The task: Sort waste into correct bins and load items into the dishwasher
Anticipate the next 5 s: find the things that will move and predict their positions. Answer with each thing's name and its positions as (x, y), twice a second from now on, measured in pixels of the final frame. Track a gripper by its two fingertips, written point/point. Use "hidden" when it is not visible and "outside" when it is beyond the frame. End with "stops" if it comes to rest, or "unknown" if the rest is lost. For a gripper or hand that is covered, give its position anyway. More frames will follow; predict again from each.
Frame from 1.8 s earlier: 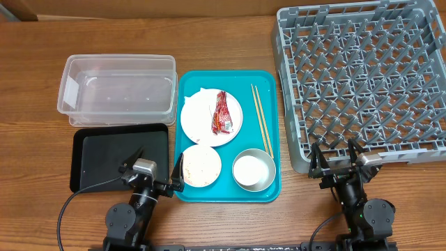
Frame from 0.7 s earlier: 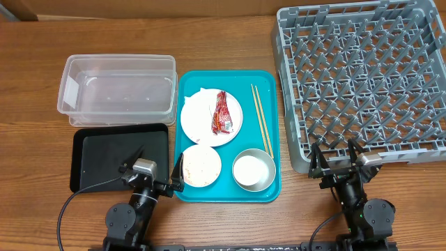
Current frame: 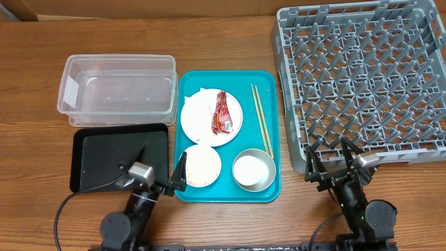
white cup: (249, 170) (249, 170) (249, 170) (249, 170) (248, 149) (251, 130) (253, 125) (277, 121) (318, 123) (315, 140) (314, 142)
robot's left gripper: (148, 139)/(184, 152) (149, 132)/(187, 147) (195, 146)/(224, 156) (227, 162)/(248, 168) (232, 166)/(232, 167) (239, 125)/(239, 125) (244, 125)/(244, 125) (234, 133)/(244, 129) (209, 137)/(225, 134) (207, 139)/(222, 136) (204, 160)/(223, 162)
robot's right gripper: (309, 146)/(342, 138) (321, 135)/(358, 130) (309, 127)/(344, 126) (308, 129)/(343, 128) (308, 130)/(342, 129) (289, 128)/(312, 117) (262, 139)/(270, 124) (280, 127)/(292, 118) (329, 134)/(349, 142) (322, 129)/(351, 143) (318, 108)/(345, 116)

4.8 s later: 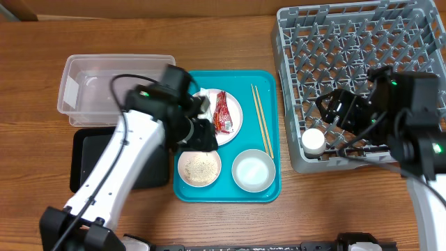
small pink bowl: (200, 166) (191, 162) (183, 157) (171, 152) (158, 147) (158, 145) (166, 146) (175, 147) (191, 163) (198, 168) (199, 168)
white rice: (201, 167) (192, 164) (183, 160) (167, 159) (147, 161) (140, 161) stops
robot's left gripper: (198, 148)/(217, 148) (212, 168)/(223, 169) (210, 169)/(210, 169) (161, 138)/(161, 138) (150, 134)/(150, 134) (152, 133)/(152, 133) (155, 132)/(155, 132) (178, 144)/(178, 144) (217, 172)/(217, 172) (194, 161)/(229, 163) (215, 116)/(239, 118)
robot's right gripper: (318, 104)/(346, 114) (316, 110)/(342, 118) stops

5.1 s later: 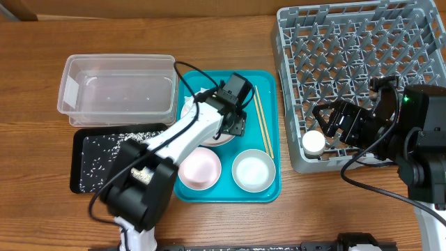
white paper napkin: (199, 113) (197, 113) (197, 113) (197, 113) (197, 111) (178, 105) (142, 97) (139, 94) stops
robot's left gripper: (215, 123)/(237, 126) (221, 130)/(221, 130) (153, 85)/(161, 83) (187, 95)/(211, 96) (199, 126)/(201, 126) (152, 80)/(153, 80) (124, 97)/(155, 88) (101, 112)/(147, 103) (97, 129)/(145, 120) (98, 128)/(146, 119) (78, 126)/(130, 121)

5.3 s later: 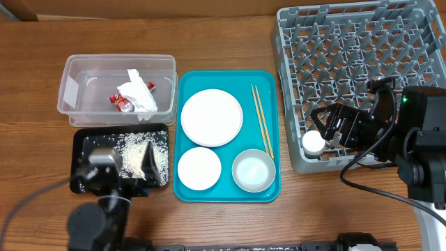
small pink bowl: (199, 168) (199, 168) (199, 168) (199, 168) (199, 168) (199, 168) (200, 167) (252, 117) (346, 68) (380, 67) (364, 75)
robot's left gripper: (106, 144)/(150, 142) (137, 152)/(172, 155) stops
robot's right gripper: (313, 116)/(345, 124) (313, 117)/(345, 124) (313, 116)/(345, 124) (302, 113)/(332, 117) (221, 154)/(247, 143) (212, 161)/(227, 156) (219, 161)/(220, 161) (252, 121)/(252, 121) (387, 78)/(387, 78) (402, 91)/(402, 91) (384, 95)/(384, 95)

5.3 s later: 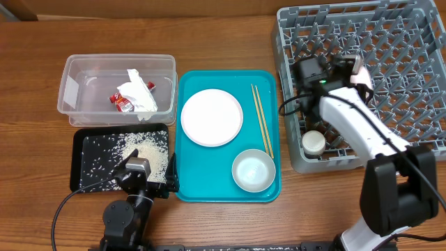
small pink bowl: (353, 81) (342, 95) stops
pale pink plate: (212, 118) (212, 118) (212, 118) (212, 121) (226, 103) (259, 53) (283, 36) (301, 41) (319, 46) (323, 47) (323, 47)
robot's right gripper: (358, 96)/(373, 97) (271, 115)/(294, 112) (229, 121)/(247, 119) (242, 130)/(250, 130) (246, 118)/(246, 118) (278, 84)/(278, 84) (367, 32)/(368, 32) (358, 45)/(358, 45) (319, 58)/(345, 54) (264, 125)/(285, 120) (269, 174)/(279, 172)

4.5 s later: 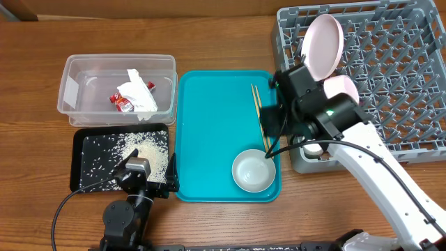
light grey bowl: (254, 170) (254, 170) (252, 175) (334, 122) (417, 68) (419, 78) (416, 80) (396, 80) (380, 91) stops
robot's right gripper: (264, 125)/(285, 120) (269, 174)/(279, 172) (274, 174)/(275, 174) (360, 75)/(360, 75) (427, 83)/(427, 84) (432, 92)/(432, 92) (426, 93)/(426, 93) (401, 92)/(410, 93) (349, 84)/(372, 86) (255, 128)/(273, 122) (258, 133)/(267, 130)

